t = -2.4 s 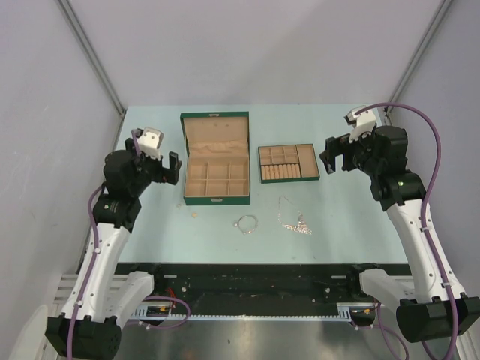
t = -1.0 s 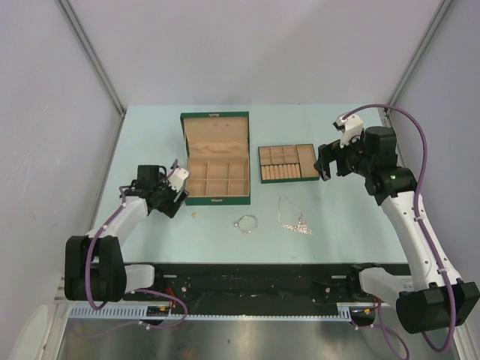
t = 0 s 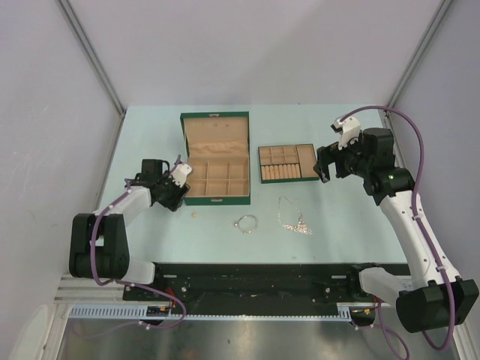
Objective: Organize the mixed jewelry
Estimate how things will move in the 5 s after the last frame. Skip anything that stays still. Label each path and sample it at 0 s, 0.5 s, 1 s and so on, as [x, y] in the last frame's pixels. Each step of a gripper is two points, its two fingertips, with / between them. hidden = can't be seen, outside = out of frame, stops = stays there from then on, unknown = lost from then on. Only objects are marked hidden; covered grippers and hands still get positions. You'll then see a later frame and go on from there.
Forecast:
robot's left gripper: [170, 196]/[180, 204] [173, 200]/[181, 206] [177, 202]/[180, 205] [177, 205]/[177, 205] [181, 185]/[182, 186] [235, 151]/[236, 152] [271, 141]/[271, 141] [278, 148]/[279, 148] [274, 142]/[274, 143] [268, 142]/[269, 142] [264, 147]/[264, 147]
robot's right gripper: [314, 167]/[338, 155] [314, 167]/[338, 156] [314, 169]/[338, 157] [314, 169]/[338, 157] [315, 168]/[338, 156] [317, 166]/[342, 155] [324, 170]/[349, 161] [323, 174]/[348, 165] stops

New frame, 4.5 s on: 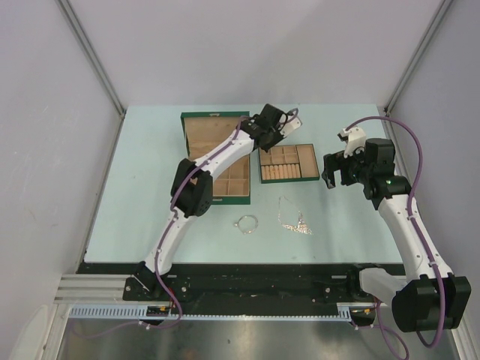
robot's left gripper: [268, 142]/[268, 143] [264, 147]/[265, 147] [266, 153]/[267, 155] [265, 151]/[266, 154] [266, 148]/[267, 153] [258, 152]/[261, 158] [221, 191]/[225, 198] [194, 210]/[198, 216] stops

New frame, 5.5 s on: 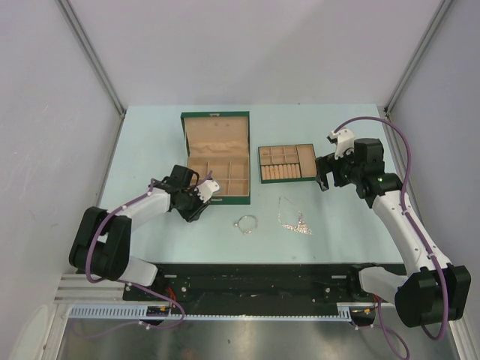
robot's left gripper: [194, 213]/[197, 218] [194, 216]/[196, 218] [219, 190]/[220, 192] [262, 154]/[263, 156] [273, 154]/[274, 156] [268, 159]/[269, 161] [267, 159]/[268, 163] [266, 160]/[268, 163] [268, 151]/[269, 155] [249, 171]/[250, 176] [239, 208]/[240, 214]

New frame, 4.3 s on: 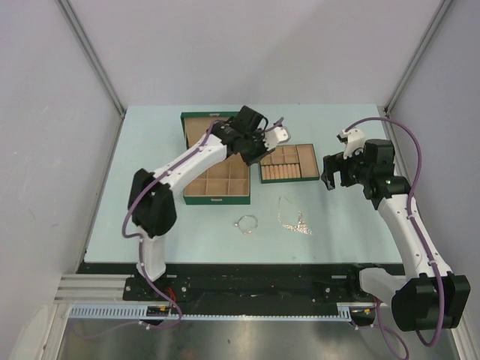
robot's left gripper: [258, 157]/[260, 161] [238, 202]/[240, 207] [243, 210]/[245, 216] [248, 216]/[249, 222] [255, 217]/[256, 223] [256, 216]/[257, 222] [257, 218]/[257, 220] [253, 217]/[253, 217] [251, 215]/[251, 219] stops

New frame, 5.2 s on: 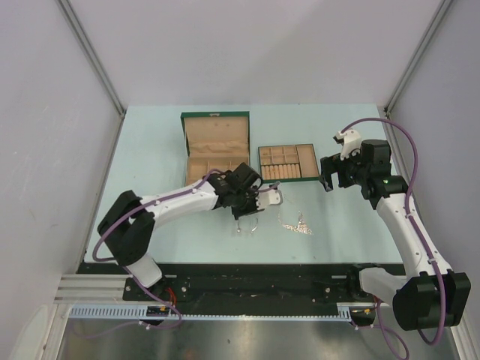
silver bangle bracelet: [247, 223] [237, 176] [237, 176] [239, 179] [239, 184] stops
robot's left gripper: [248, 213]/[248, 213] [234, 167]/[234, 167] [231, 171]/[231, 171] [235, 169]/[235, 169] [236, 175]/[236, 175] [237, 180]/[237, 180] [237, 181]/[237, 181] [236, 180]/[238, 184] [234, 177]/[237, 184] [233, 173]/[237, 181] [234, 172]/[238, 181]
robot's right gripper: [320, 178]/[344, 169] [320, 178]/[344, 169] [320, 178]/[343, 169] [320, 178]/[344, 169] [321, 178]/[344, 169] [321, 178]/[344, 169] [321, 178]/[345, 169] [321, 178]/[344, 169] [321, 178]/[344, 169] [320, 179]/[344, 169] [306, 187]/[326, 175]

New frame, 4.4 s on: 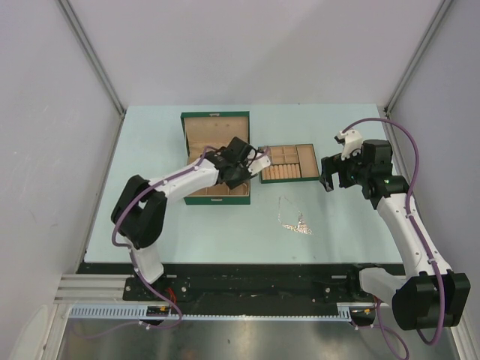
robot's left gripper: [233, 175]/[237, 182] [234, 172]/[239, 180] [232, 173]/[236, 182] [230, 174]/[235, 183] [230, 175]/[235, 184] [230, 175]/[235, 184] [229, 176]/[234, 185] [226, 180]/[231, 189] [234, 183]/[238, 191] [245, 191]/[248, 199] [243, 196]/[246, 203]
robot's right gripper: [320, 178]/[344, 169] [308, 186]/[329, 173] [293, 202]/[309, 189] [291, 207]/[303, 194] [291, 210]/[300, 198] [291, 212]/[298, 203] [292, 208]/[294, 205] [292, 202]/[292, 202] [297, 204]/[297, 204] [297, 205]/[298, 204] [294, 213]/[299, 207]

